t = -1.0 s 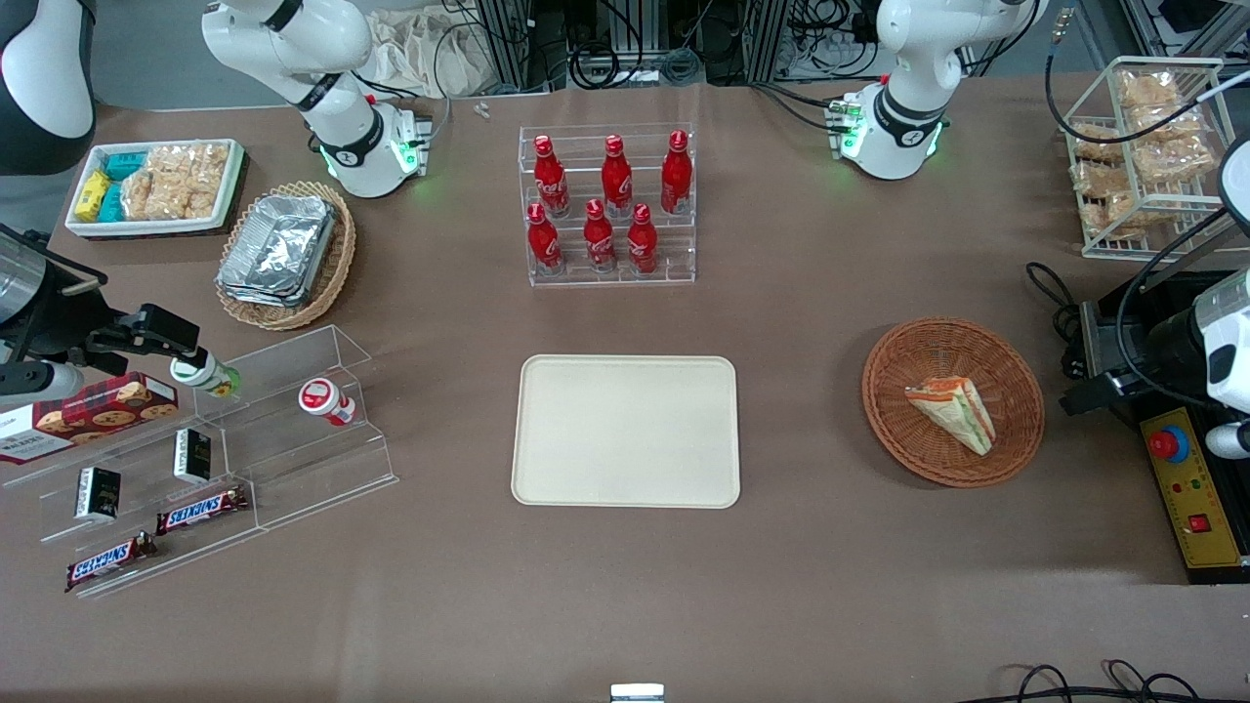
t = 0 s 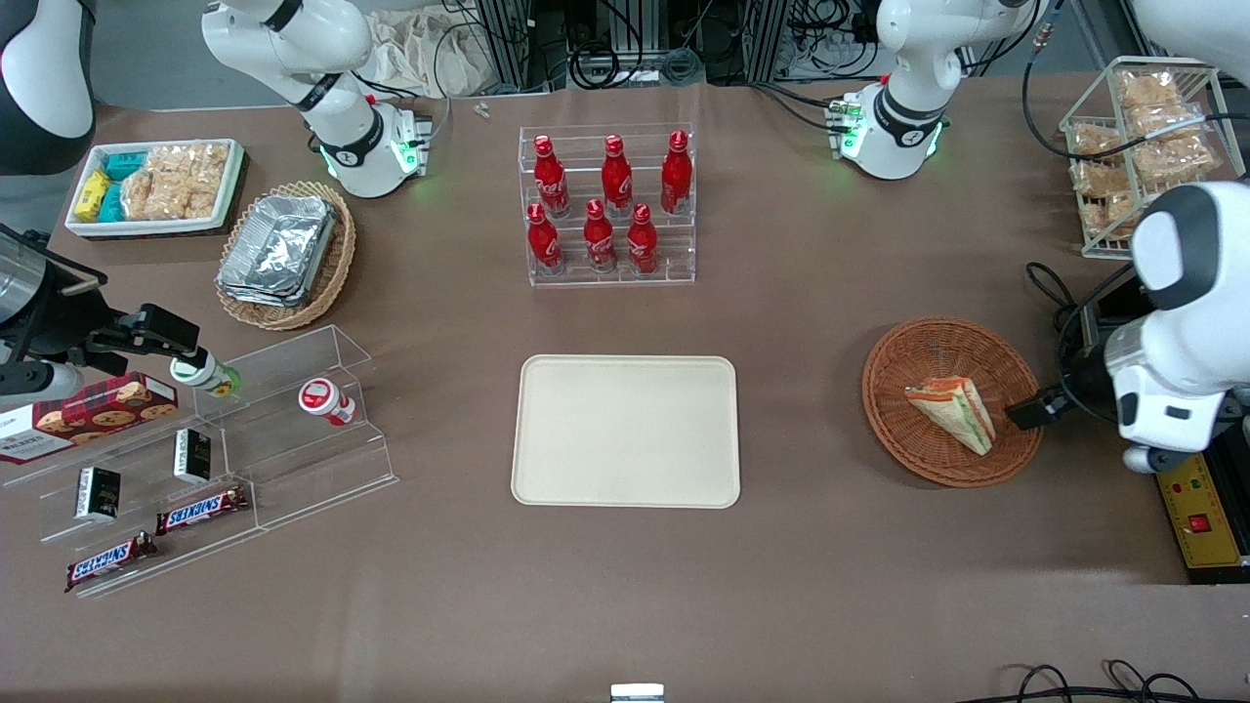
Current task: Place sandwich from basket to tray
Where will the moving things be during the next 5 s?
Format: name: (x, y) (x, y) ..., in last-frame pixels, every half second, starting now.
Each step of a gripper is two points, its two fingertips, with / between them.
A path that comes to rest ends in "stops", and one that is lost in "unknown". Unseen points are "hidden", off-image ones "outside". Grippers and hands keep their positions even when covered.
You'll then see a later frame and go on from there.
wrapped triangular sandwich: (953, 412) (953, 412) (953, 412) (953, 412) (968, 414) (1002, 404) (1020, 392) hidden hidden hidden hidden
right gripper: (1010, 410)/(1020, 426) (954, 428)/(967, 440) (938, 429)/(958, 428) (934, 426)/(963, 408) (958, 422)/(976, 408) (989, 404)/(1007, 388) (943, 394)/(962, 379) (820, 418)/(839, 410) (697, 441)/(715, 441) (694, 438)/(718, 439) (690, 434)/(721, 437)

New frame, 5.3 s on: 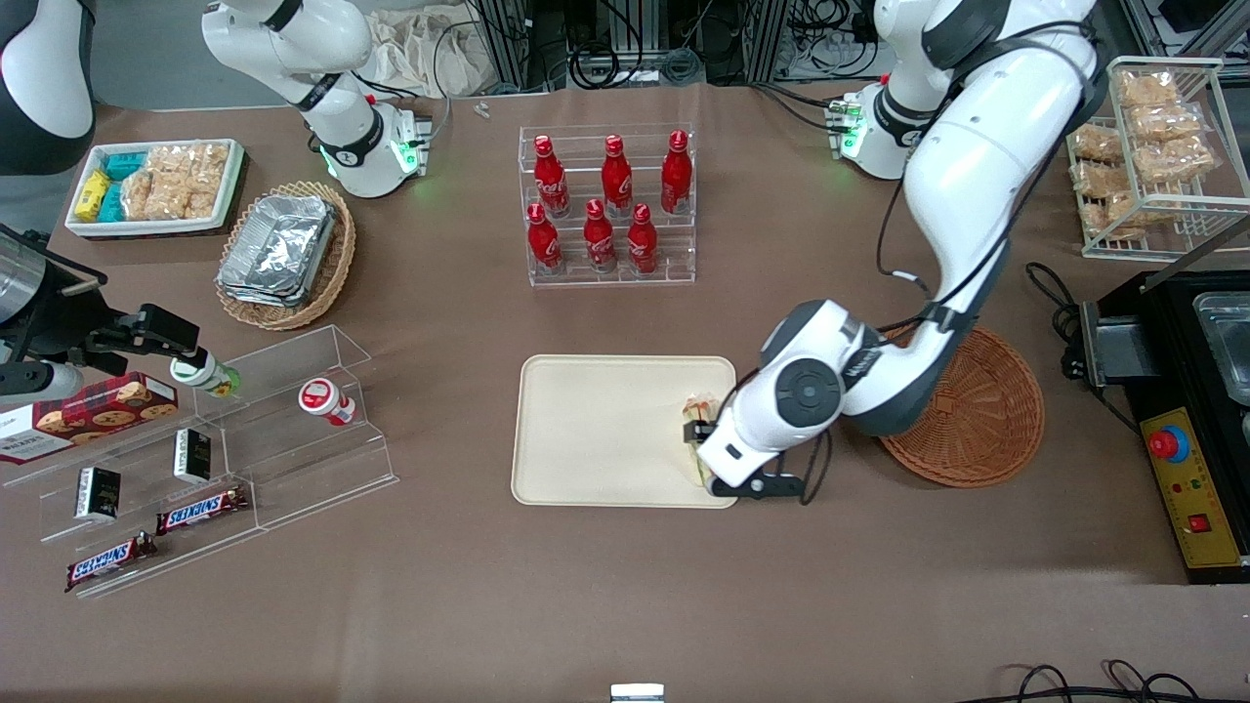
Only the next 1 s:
right gripper: (687, 432)/(723, 435) (814, 414)/(836, 425) (922, 398)/(932, 416)

